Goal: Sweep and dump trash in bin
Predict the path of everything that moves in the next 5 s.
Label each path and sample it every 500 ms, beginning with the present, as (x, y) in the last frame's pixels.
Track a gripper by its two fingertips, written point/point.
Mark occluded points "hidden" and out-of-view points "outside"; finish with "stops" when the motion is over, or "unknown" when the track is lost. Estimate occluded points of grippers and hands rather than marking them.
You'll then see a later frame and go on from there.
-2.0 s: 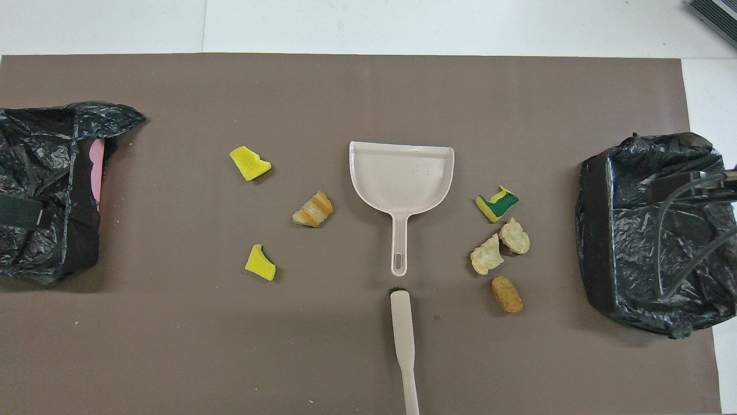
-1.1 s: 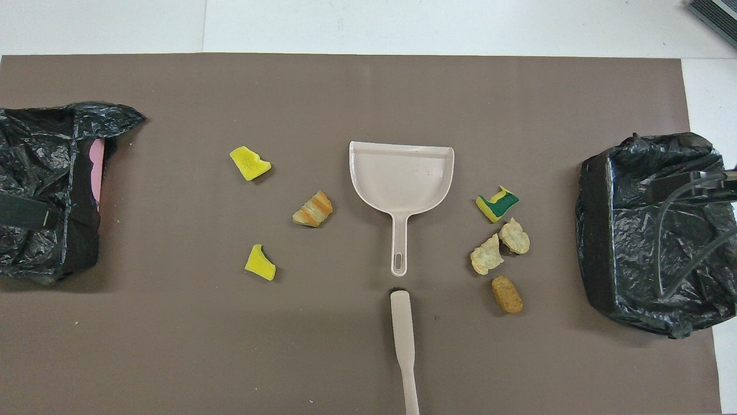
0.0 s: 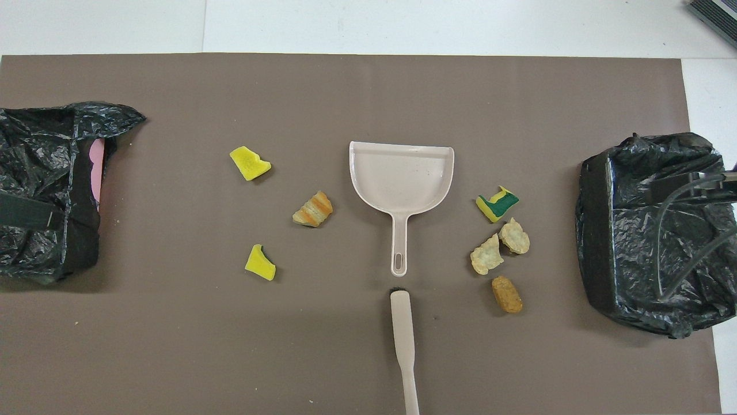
robot's left gripper: (51, 220)/outside (55, 221)/outside (55, 221)/outside (61, 221)/outside (78, 229)/(4, 215) (147, 250)/(75, 239) (269, 277)/(205, 271) (347, 325)/(289, 318) (396, 372)/(344, 366) (426, 386)/(379, 381) (431, 399)/(388, 395)
robot's right gripper: (715, 195)/(650, 196) (714, 195)/(649, 197) (713, 195)/(648, 197) (713, 196)/(649, 197) (711, 202)/(646, 204) (711, 204)/(647, 206) (710, 206)/(646, 207) (709, 208)/(645, 209) (709, 209)/(645, 210) (707, 209)/(643, 210) (692, 208)/(629, 212)

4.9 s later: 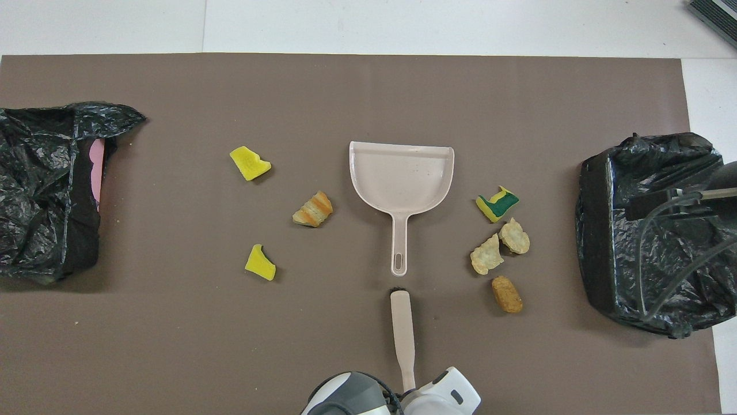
beige dustpan: (401, 187) (401, 187) (401, 187) (401, 187) (401, 187) (401, 187) (401, 187) (401, 187) (407, 187) (405, 171) (429, 206)
beige hand brush: (405, 353) (405, 353) (405, 349) (377, 345) (321, 311) (267, 270) (214, 226) (184, 189) (174, 168) (190, 177) (223, 201)
notched yellow sponge piece: (250, 164) (250, 164) (250, 164) (250, 164) (250, 164) (250, 164) (250, 164) (250, 164) (250, 164) (250, 164) (286, 185)
robot's left gripper: (431, 400)/(388, 396) (425, 393)/(392, 391) (413, 389)/(401, 388) (380, 386)/(367, 384) (324, 350)/(311, 349) (263, 300)/(250, 299) (208, 258)/(195, 255) (174, 221)/(162, 215) (160, 198)/(149, 191) (175, 206)/(165, 199) (207, 231)/(198, 223)
robot's right gripper: (693, 208)/(630, 212) (692, 209)/(629, 212) (692, 209)/(629, 213) (686, 213)/(623, 213) (570, 201)/(515, 196) (476, 198)/(431, 189) (425, 235)/(382, 229) (426, 249)/(386, 245) (411, 246)/(397, 245) (442, 228)/(428, 233) (503, 237)/(494, 250)

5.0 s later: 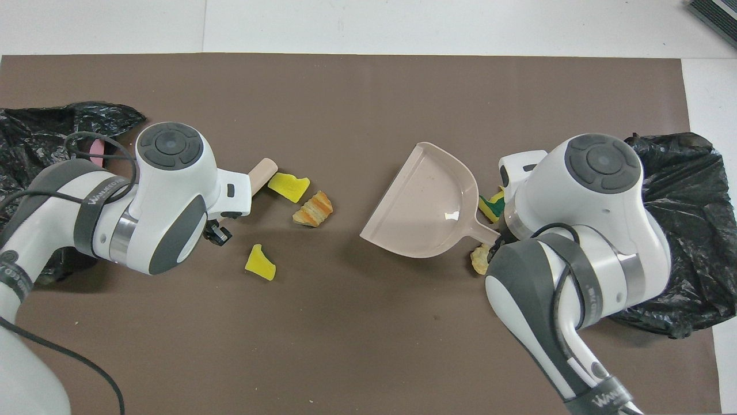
beige dustpan: (431, 209) (406, 233) (396, 243) stops
beige hand brush: (226, 203) (223, 213) (207, 240) (209, 281) (239, 323) (263, 310) (276, 284) (297, 281) (335, 294) (333, 282) (272, 204)
yellow sponge wedge: (260, 264) (260, 264) (260, 264) (260, 264) (260, 264) (265, 258) (281, 241) (317, 232) (371, 222) (391, 218) (393, 216)
striped croissant piece: (313, 210) (320, 214) (320, 214) (320, 214) (320, 214) (320, 214) (320, 214) (331, 210) (345, 207) stops
robot's left gripper: (209, 233)/(200, 225) (207, 249)/(197, 241) (211, 261)/(198, 257) (203, 309)/(189, 310) (267, 348)/(256, 357) (297, 319)/(288, 328) (295, 306)/(284, 311) (303, 307)/(291, 309) (342, 328)/(330, 326) (335, 314)/(323, 311) (272, 236)/(260, 233)
robot's right gripper: (503, 237)/(495, 251) (476, 249)/(472, 264) (464, 257)/(460, 271) (459, 258)/(455, 273) (459, 258)/(455, 273) (459, 259)/(455, 274) (461, 264)/(456, 278) stops

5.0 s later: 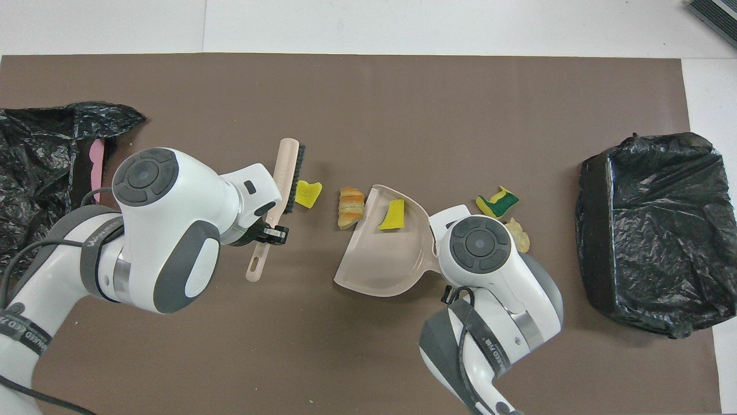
beige dustpan: (393, 244) (393, 244) (393, 244) (393, 244) (393, 244) (409, 240) (494, 216) (626, 219) (712, 245) (732, 271) (731, 271)
beige hand brush: (274, 204) (250, 202) (298, 233) (321, 259) (301, 274) (303, 294) (330, 338) (338, 362) (339, 368) (343, 367) (346, 367)
notched yellow sponge piece: (302, 193) (302, 193) (347, 216) (372, 238) (366, 250) (381, 245) (463, 221) (595, 226) (684, 255) (707, 290) (708, 296)
yellow sponge wedge: (393, 216) (393, 216) (407, 224) (416, 230) (415, 232) (431, 227) (518, 202) (653, 205) hidden (734, 242) (728, 240)
striped croissant piece: (350, 207) (350, 207) (378, 221) (394, 233) (391, 239) (407, 233) (491, 209) (624, 213) (709, 235) (720, 258) (714, 261)
robot's left gripper: (276, 238)/(264, 236) (245, 233)/(234, 228) (288, 258)/(278, 252) (318, 300)/(309, 292) (289, 317)/(278, 310) (295, 332)/(282, 328) (335, 378)/(322, 378) (348, 406)/(335, 407) (349, 406)/(337, 408) (352, 408)/(340, 409) (356, 395)/(324, 396)
robot's right gripper: (461, 266)/(455, 280) (461, 266)/(455, 280) (461, 266)/(455, 280) (461, 266)/(455, 280) (461, 266)/(455, 280) (474, 264)/(468, 278) (562, 245)/(556, 260) (729, 234)/(722, 251) outside outside outside

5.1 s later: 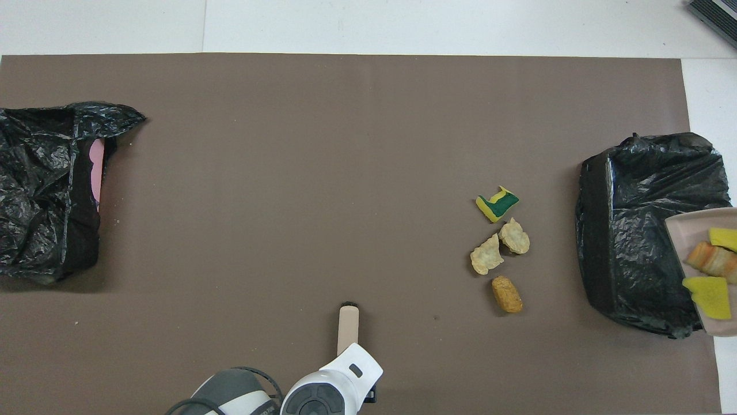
beige dustpan: (730, 270) (726, 260) (727, 260) (730, 256) (732, 252) (733, 253) (684, 250) (580, 205) (479, 164) (394, 156) (356, 162)
notched yellow sponge piece: (708, 296) (676, 289) (674, 289) (674, 287) (675, 285) (675, 285) hidden (675, 285) stops
yellow sponge wedge: (727, 240) (698, 235) (700, 237) (706, 241) (694, 244) (661, 236) hidden hidden (658, 235) stops
striped croissant piece: (713, 261) (662, 247) (667, 251) (671, 252) (673, 252) (677, 253) hidden (677, 254) stops
robot's left gripper: (360, 388)/(321, 389) (353, 322)/(305, 319) (281, 255)/(224, 249) (158, 226)/(90, 217) (89, 229)/(12, 223) (69, 218)/outside (56, 218)/outside stops
robot's right gripper: outside outside outside outside outside outside outside (667, 261)/(650, 276) (516, 232)/(498, 239) (398, 220)/(382, 220) (359, 223)/(344, 223)

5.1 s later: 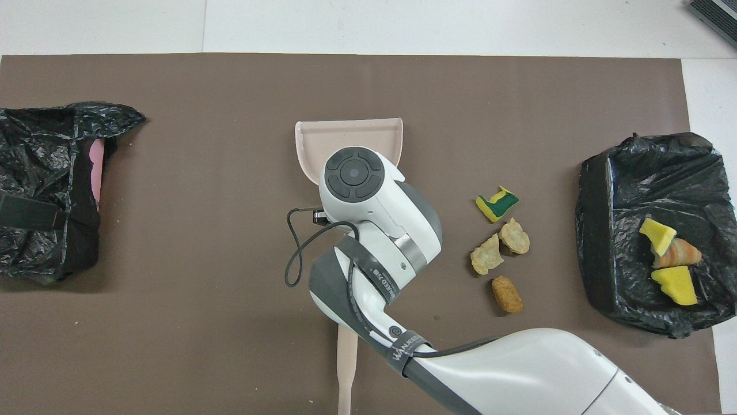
beige hand brush: (347, 367) (347, 367) (347, 367) (347, 367) (347, 367) (347, 367) (347, 367) (347, 365) (347, 362) (384, 349) (460, 324)
robot's left gripper: (55, 220)/outside (55, 221)/outside (55, 222)/outside (68, 207)/outside (191, 189)/(123, 178) (296, 207)/(241, 197) (343, 211)/(297, 205) (354, 211)/(310, 206) (362, 215)/(319, 212) (357, 217)/(326, 215) (351, 218)/(337, 216)
robot's right gripper: (357, 224)/(343, 224) (353, 226)/(335, 227) (374, 227)/(329, 229) (385, 302)/(333, 304) (377, 394)/(328, 397) (375, 405)/(330, 405) outside outside (352, 411)/(340, 411) (386, 398)/(372, 397) (467, 382)/(452, 381)

